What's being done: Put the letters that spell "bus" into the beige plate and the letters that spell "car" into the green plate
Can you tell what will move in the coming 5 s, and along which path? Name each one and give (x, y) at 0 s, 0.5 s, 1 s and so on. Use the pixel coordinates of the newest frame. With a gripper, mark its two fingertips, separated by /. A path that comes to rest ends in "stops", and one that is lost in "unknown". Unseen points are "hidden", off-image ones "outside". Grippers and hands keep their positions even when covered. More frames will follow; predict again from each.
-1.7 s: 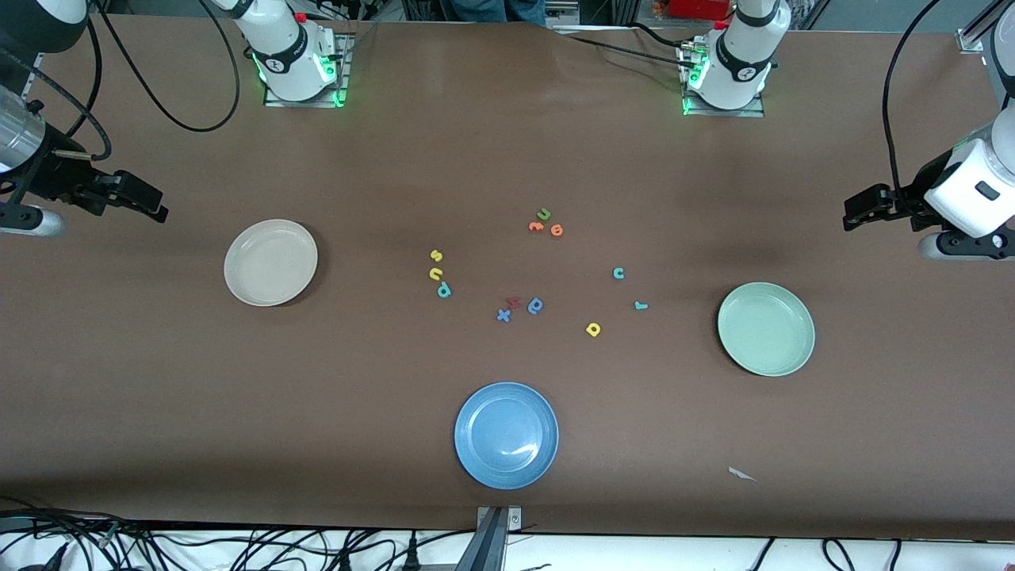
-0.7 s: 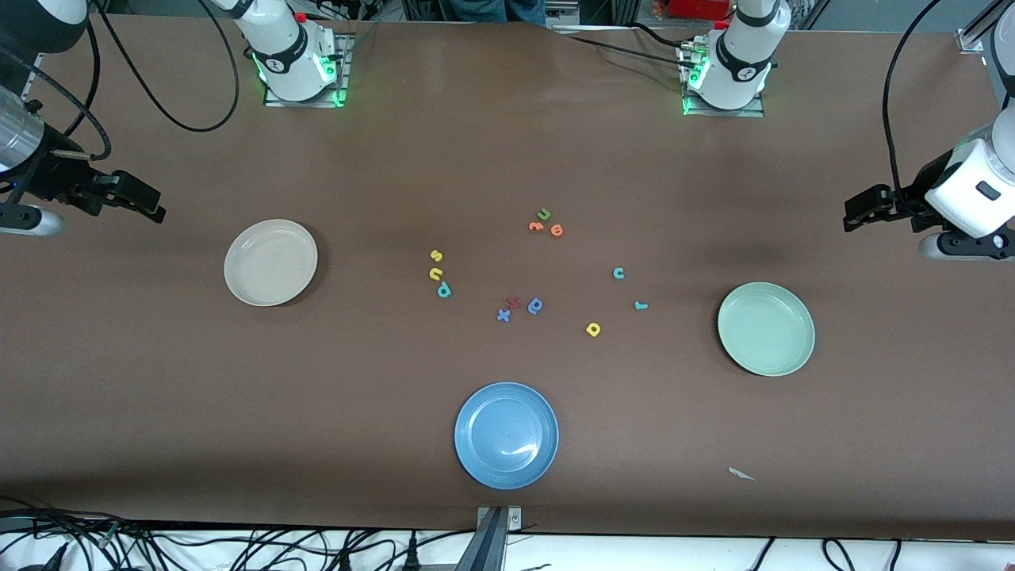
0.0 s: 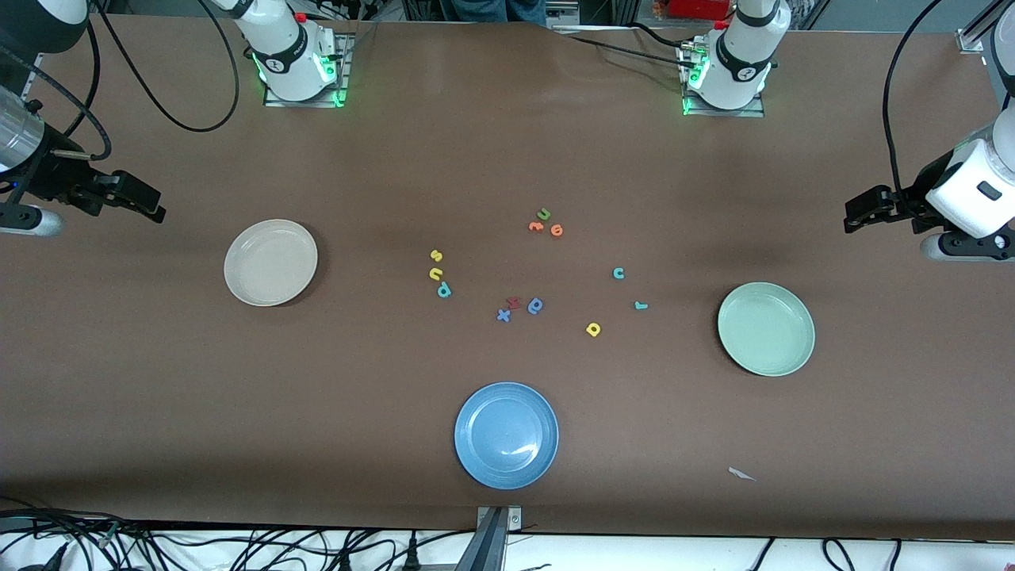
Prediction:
robot's right gripper: (103, 211)/(160, 217) (104, 211)/(162, 217) (105, 211)/(163, 217) (105, 211)/(163, 217) (105, 211)/(163, 217) (106, 211)/(164, 217) (112, 211)/(170, 216) (111, 211)/(169, 216) (109, 211)/(166, 217) (118, 218)/(175, 223) (171, 223)/(225, 225)

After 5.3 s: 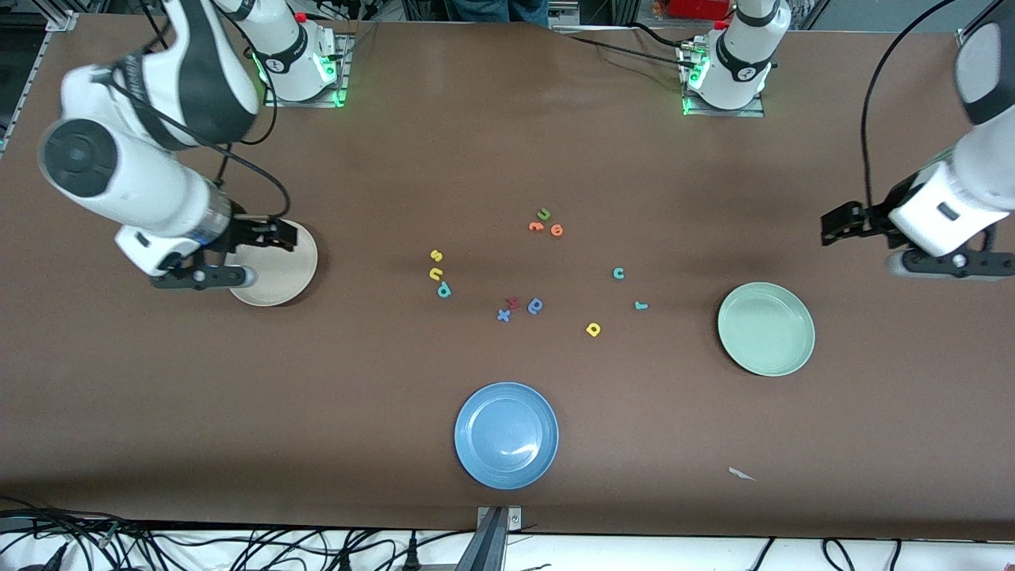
yellow letter u: (436, 274) (436, 274) (436, 274) hidden hidden hidden (425, 271) hidden hidden (282, 257) hidden
robot's left gripper: (824, 239)/(885, 242) (722, 275)/(774, 280) (629, 271)/(674, 273) (608, 264)/(649, 264) (596, 272)/(634, 271) (599, 272)/(628, 271) (605, 274)/(625, 273) (608, 273)/(623, 272) (611, 272)/(621, 272) (615, 272)/(626, 272) (665, 286)/(677, 286)
robot's right gripper: (235, 248)/(288, 246) (337, 267)/(385, 258) (397, 274)/(431, 265) (417, 279)/(444, 273) (424, 275)/(450, 269) (429, 276)/(441, 272) (412, 272)/(425, 269) (282, 259)/(297, 253) (271, 252)/(283, 247) (262, 255)/(292, 244) (331, 248)/(362, 240)

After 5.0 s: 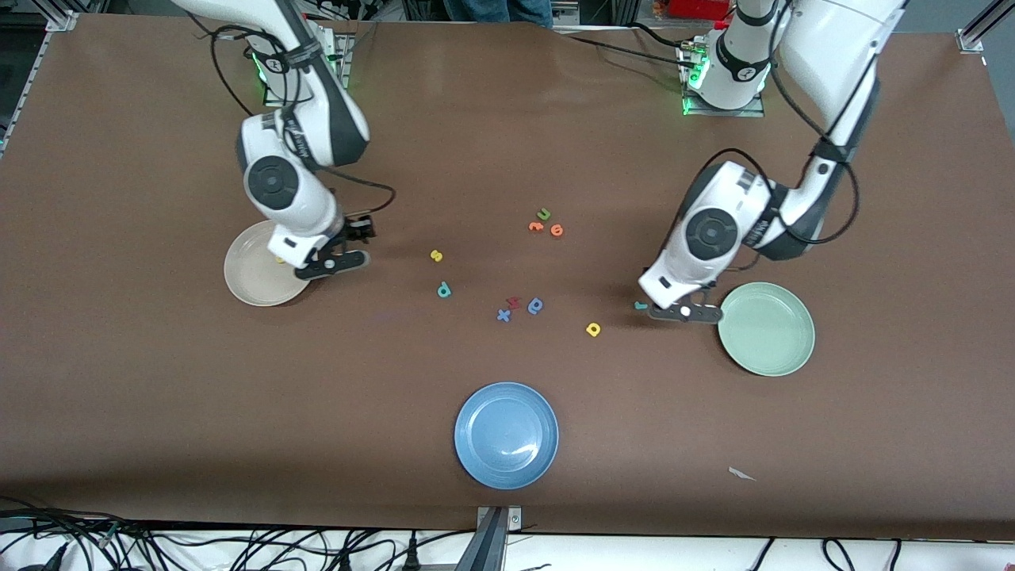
yellow letter s: (436, 255) (436, 255) hidden hidden hidden hidden hidden (257, 255) hidden (257, 255) (257, 255)
robot's left gripper: (664, 285)/(675, 286) (744, 304)/(756, 307) (745, 316)/(766, 321) (707, 320)/(751, 330) (659, 311)/(701, 317) (627, 313)/(666, 315) (626, 307)/(657, 308) (627, 304)/(651, 304) (631, 303)/(647, 304) stops
robot's right gripper: (328, 248)/(360, 240) (399, 250)/(430, 248) (415, 260)/(444, 258) (422, 258)/(442, 257) (425, 260)/(436, 259) (338, 255)/(350, 253) (261, 256)/(272, 252) (247, 255)/(268, 246) (285, 260)/(324, 242) (369, 280)/(408, 261) (428, 305)/(447, 296)

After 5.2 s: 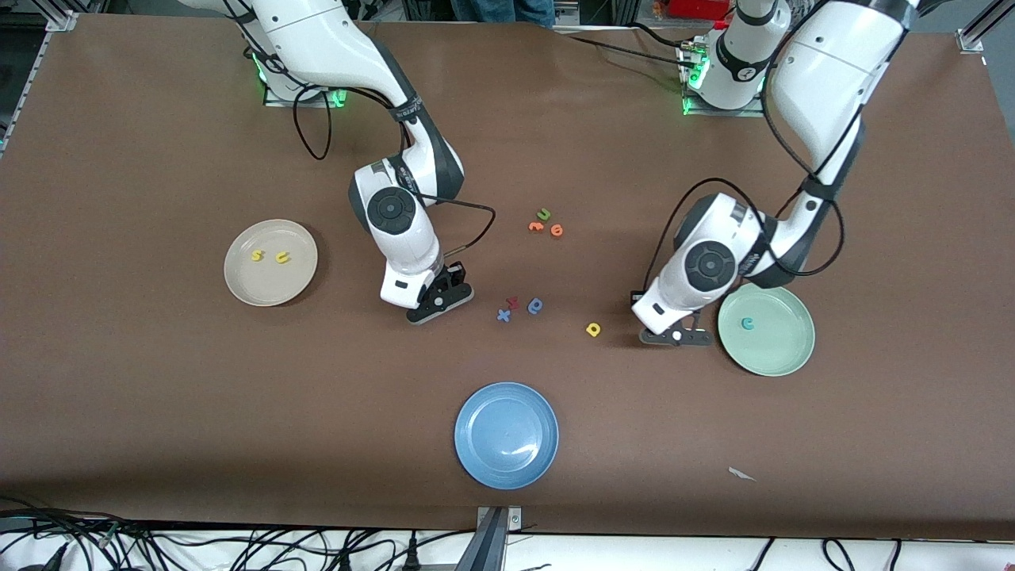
robot's left gripper: (650, 307)/(663, 308) (726, 324)/(740, 327) (765, 328)/(783, 332) (742, 330)/(787, 340) (654, 324)/(698, 325) (601, 324)/(642, 316) (576, 330)/(614, 316) (572, 333)/(604, 320) (574, 334)/(600, 323) stops
robot's right gripper: (429, 306)/(449, 296) (436, 299)/(457, 290) (437, 296)/(458, 287) (440, 295)/(451, 290) (420, 292)/(432, 287) (325, 270)/(339, 266) (268, 250)/(280, 247) (256, 246)/(268, 245) (249, 246)/(284, 242) (230, 253)/(275, 245) (211, 265)/(262, 253)

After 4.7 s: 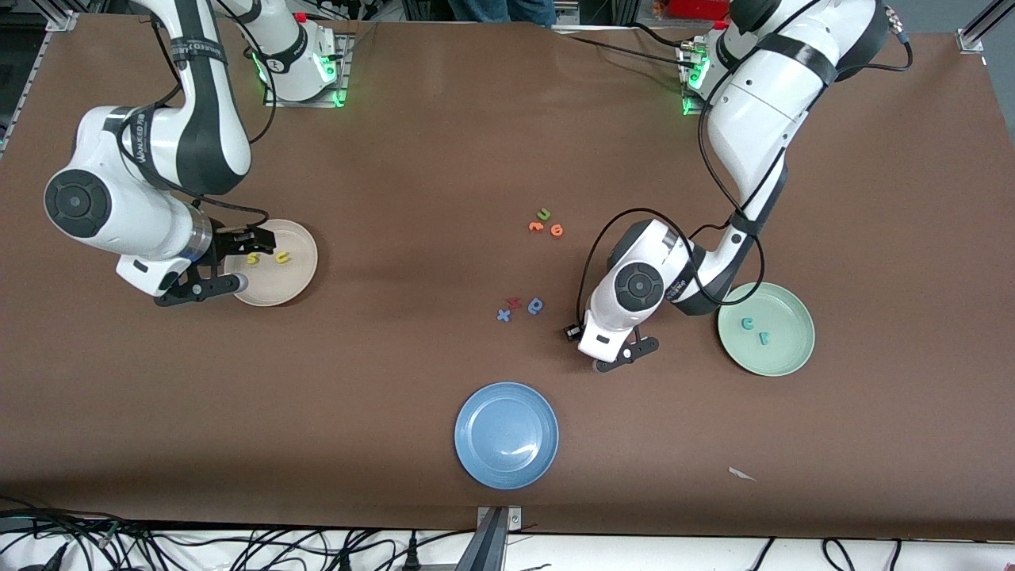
robot's left gripper: (576, 334)/(598, 325) (579, 333)/(596, 326) (581, 332)/(594, 327) (581, 332)/(593, 327) (635, 348)/(648, 346) (723, 347)/(738, 348) (757, 325)/(771, 327) (774, 316)/(800, 320) (784, 309)/(832, 316) (804, 296)/(858, 301) (830, 242)/(891, 245)
robot's right gripper: (220, 259)/(268, 249) (213, 267)/(264, 254) (201, 254)/(254, 240) (191, 242)/(245, 232) (149, 226)/(208, 222) (103, 195)/(166, 195) (91, 201)/(154, 203) stops

